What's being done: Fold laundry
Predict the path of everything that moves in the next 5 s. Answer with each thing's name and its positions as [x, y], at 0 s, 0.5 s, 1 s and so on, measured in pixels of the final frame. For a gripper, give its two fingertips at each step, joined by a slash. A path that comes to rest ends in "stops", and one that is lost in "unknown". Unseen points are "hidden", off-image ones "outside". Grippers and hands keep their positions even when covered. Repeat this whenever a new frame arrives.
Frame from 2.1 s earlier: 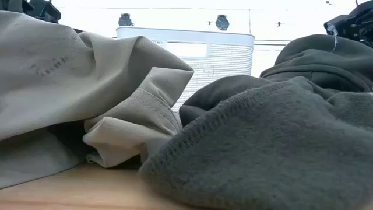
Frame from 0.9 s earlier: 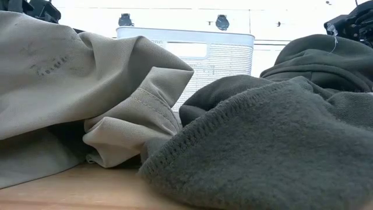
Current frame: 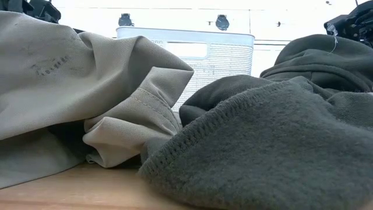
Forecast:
left gripper: [89, 35]/[85, 34] [89, 35]/[85, 34] [89, 35]/[85, 34] [89, 35]/[85, 34] [89, 35]/[85, 34] [91, 35]/[88, 34] [93, 36]/[89, 35] [96, 35]/[94, 33] [100, 33]/[98, 31] [99, 34]/[97, 32] [98, 35]/[96, 33]
right gripper: [312, 46]/[315, 42] [312, 46]/[315, 42] [312, 46]/[315, 42] [312, 46]/[315, 42] [310, 45]/[313, 42] [299, 44]/[302, 41] [286, 41]/[288, 38] [281, 43]/[282, 40] [281, 48]/[282, 46] [284, 54]/[286, 52] [287, 60]/[289, 58]

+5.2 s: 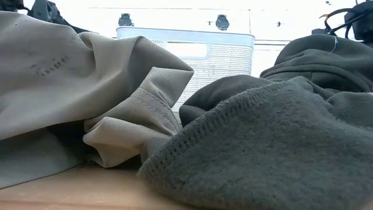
left gripper: [98, 36]/[96, 34] [95, 37]/[93, 35] [99, 29]/[98, 21] [103, 6]/[101, 4] [119, 5]/[117, 2] outside outside outside outside outside outside
right gripper: [288, 63]/[290, 60] [282, 68]/[284, 65] [270, 61]/[272, 58] [266, 61]/[268, 58] [263, 68]/[265, 66] [260, 32]/[263, 31] outside outside outside outside outside

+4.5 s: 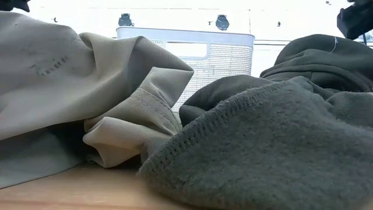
pink woven shirt: hidden hidden [315, 34] [279, 41] [251, 46] [249, 52] [252, 62] [253, 65] [252, 65] [247, 63] [142, 61]
dark gray sweatshirt: [280, 128] [280, 128] [275, 128] [270, 131] [269, 135] [269, 137] [269, 138] [269, 139] [269, 139] [266, 139] [247, 117]

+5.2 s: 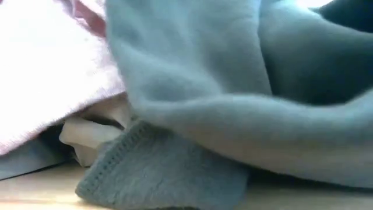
pink woven shirt: [73, 61] [79, 63] [152, 58] [224, 70] [218, 83] [215, 89] [215, 90] [215, 90] [213, 92] [211, 95] [209, 97]
dark gray sweatshirt: [236, 102] [240, 103] [251, 114] [242, 124] stops

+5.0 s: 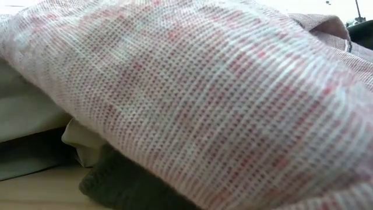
pink woven shirt: [209, 97] [209, 98] [208, 99] [210, 97] [220, 90] [221, 89] [221, 90] [203, 65] [154, 30] [115, 28] [107, 28]
dark gray sweatshirt: [242, 124] [242, 124] [243, 122] [245, 121] [249, 121] stops
left gripper: outside outside outside outside outside outside [166, 21]/[166, 14] [180, 17]/[179, 12] outside outside outside

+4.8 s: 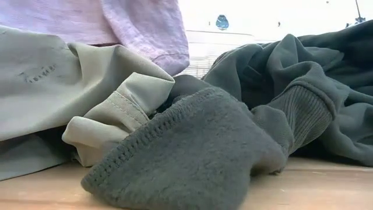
pink woven shirt: [104, 28] [111, 29] [111, 29] [112, 29] [112, 30] [112, 31] [113, 31] [123, 29] [150, 31] [162, 33] [161, 36]
right gripper: outside [163, 5]/[166, 1] [144, 2]/[147, 0] [138, 3]/[142, 0] [136, 3]/[140, 0] [134, 3]/[139, 0] outside outside outside outside [251, 47]/[246, 34]

